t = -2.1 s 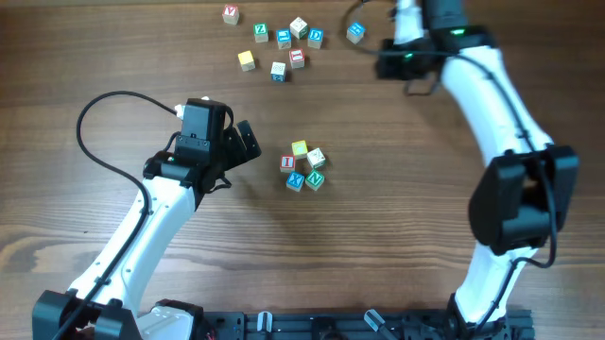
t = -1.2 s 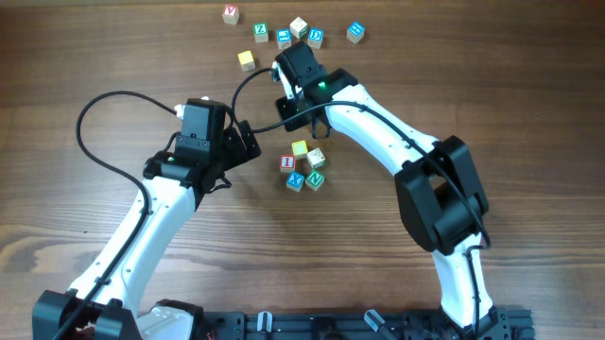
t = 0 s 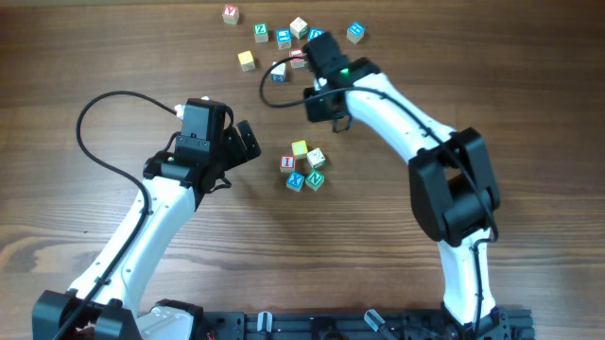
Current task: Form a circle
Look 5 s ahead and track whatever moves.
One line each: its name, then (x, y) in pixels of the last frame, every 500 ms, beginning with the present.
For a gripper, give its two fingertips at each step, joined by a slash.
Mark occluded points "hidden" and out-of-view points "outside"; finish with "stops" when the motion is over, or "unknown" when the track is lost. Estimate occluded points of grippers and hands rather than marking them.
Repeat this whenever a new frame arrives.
robot's left gripper: (209, 155)/(250, 137) (209, 155)/(250, 137) (209, 155)/(250, 137) (209, 155)/(250, 137) (194, 136)/(237, 118) (136, 197)/(182, 175) (127, 218)/(166, 198) (104, 172)/(143, 174) (132, 166)/(169, 172) (154, 188)/(189, 172) (154, 188)/(190, 173)
robot's right gripper: (322, 109)/(325, 108) (404, 97)/(418, 100) (415, 64)/(454, 75) (415, 59)/(454, 71) stops

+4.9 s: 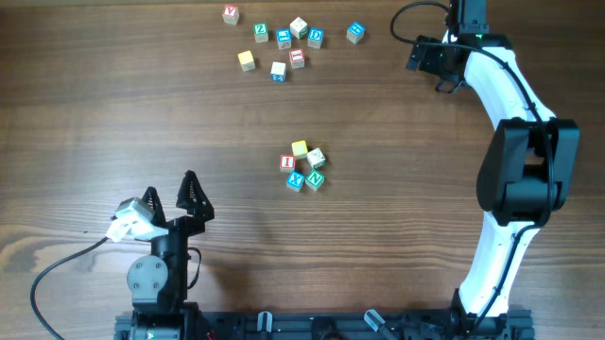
robot's right gripper: (415, 59)/(454, 70) (415, 59)/(455, 70) (415, 59)/(455, 70) (415, 59)/(455, 70) (409, 3)/(457, 13) outside (383, 121)/(434, 119) (381, 129)/(430, 127) (391, 151)/(438, 149) (417, 156)/(459, 162) (418, 183)/(459, 192)

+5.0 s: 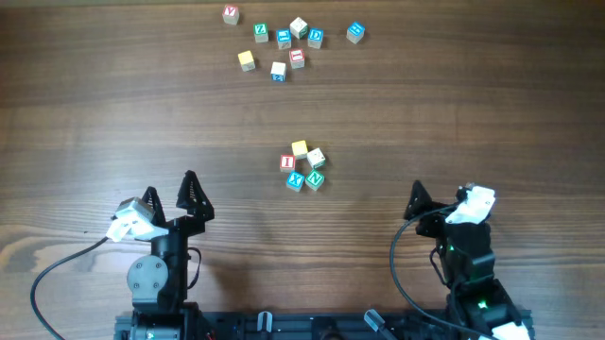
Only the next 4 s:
robot's right gripper: (418, 183)/(459, 192) (445, 171)/(491, 179) (443, 171)/(492, 172) stops

